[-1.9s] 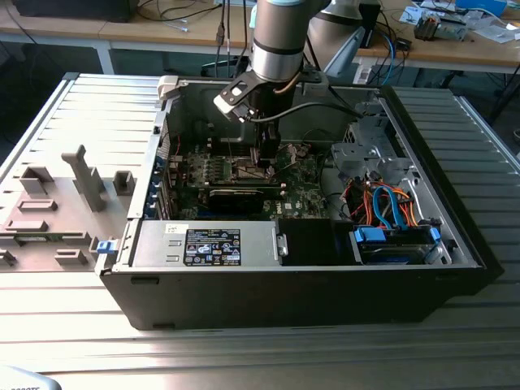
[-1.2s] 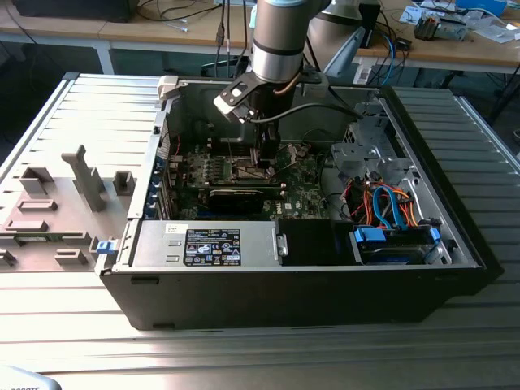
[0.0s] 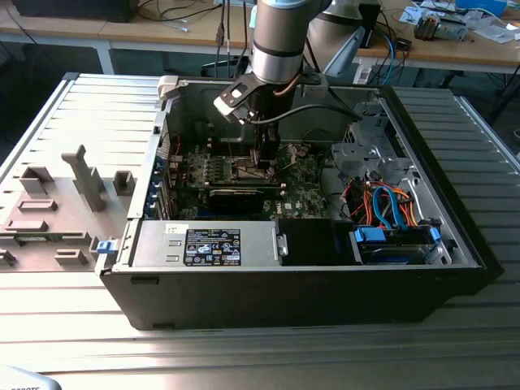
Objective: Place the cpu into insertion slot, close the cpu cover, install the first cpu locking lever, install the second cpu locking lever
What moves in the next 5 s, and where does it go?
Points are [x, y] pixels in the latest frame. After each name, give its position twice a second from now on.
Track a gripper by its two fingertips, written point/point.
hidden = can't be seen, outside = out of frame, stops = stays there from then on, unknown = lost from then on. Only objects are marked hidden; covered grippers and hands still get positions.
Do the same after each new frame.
square CPU chip: [261, 165] [261, 166] [261, 166] [261, 167] [261, 167] [261, 167] [259, 167] [254, 167] stops
gripper: [263, 167]/[261, 152] [263, 168]/[261, 153] [263, 168]/[260, 153] [263, 169]/[260, 154] [263, 169]/[260, 154] [262, 169]/[260, 154] [260, 170]/[258, 155] [253, 169]/[252, 154] [252, 170]/[250, 155] [249, 172]/[248, 158] [248, 176]/[248, 161]

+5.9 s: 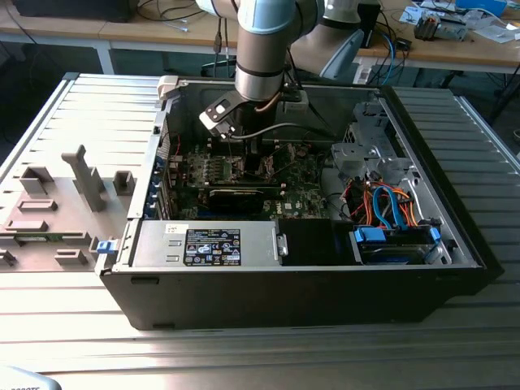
gripper: [249, 177]/[248, 162] [249, 177]/[249, 162] [250, 177]/[249, 160] [250, 174]/[249, 157] [250, 167]/[249, 150] [250, 162]/[249, 157] [249, 160]/[249, 160] [248, 161]/[248, 161] [248, 163]/[248, 162] [248, 157]/[248, 157] [248, 156]/[248, 156]

